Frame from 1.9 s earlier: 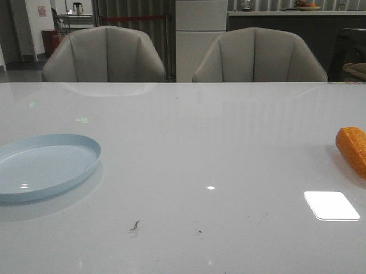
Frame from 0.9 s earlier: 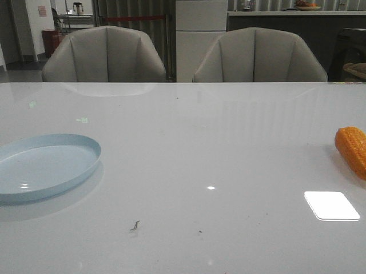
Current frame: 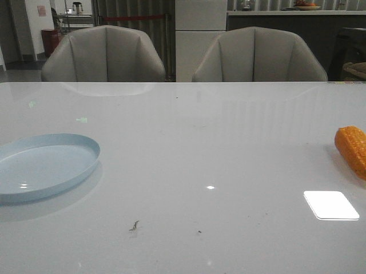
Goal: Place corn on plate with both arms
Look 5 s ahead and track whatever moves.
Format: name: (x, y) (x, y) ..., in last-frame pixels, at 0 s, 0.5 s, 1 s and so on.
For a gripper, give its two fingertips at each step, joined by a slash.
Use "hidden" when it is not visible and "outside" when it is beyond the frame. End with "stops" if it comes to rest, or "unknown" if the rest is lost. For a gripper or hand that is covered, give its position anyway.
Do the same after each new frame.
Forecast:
light blue plate: (37, 167) (37, 167) (37, 167) (37, 167) (37, 167) (37, 167) (41, 164) (60, 152) (128, 117) (173, 140) (188, 160)
robot's left gripper: outside outside outside outside outside outside outside outside/(7, 150) (75, 110)/(82, 107) (132, 128)/(139, 126) (128, 165)/(150, 159)

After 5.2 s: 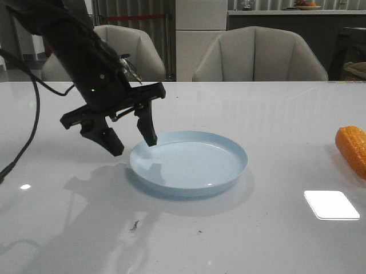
orange corn cob: (360, 154) (360, 154) (360, 154) (360, 154) (360, 154) (358, 154) (360, 151) (315, 137) (221, 125) (200, 159) (194, 158)
robot's left gripper: (127, 154)/(153, 147) (87, 36)/(111, 33) outside outside outside stops
robot's right gripper: outside outside outside outside (360, 92)/outside (336, 131)/outside (338, 156)/outside (295, 118)/(322, 116) (190, 129)/(215, 123) (171, 160)/(199, 151) (205, 5)/(238, 7)

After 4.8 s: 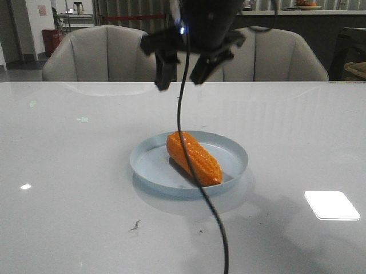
robot's right gripper: (162, 89)/(192, 85) outside outside outside outside outside outside outside outside outside outside

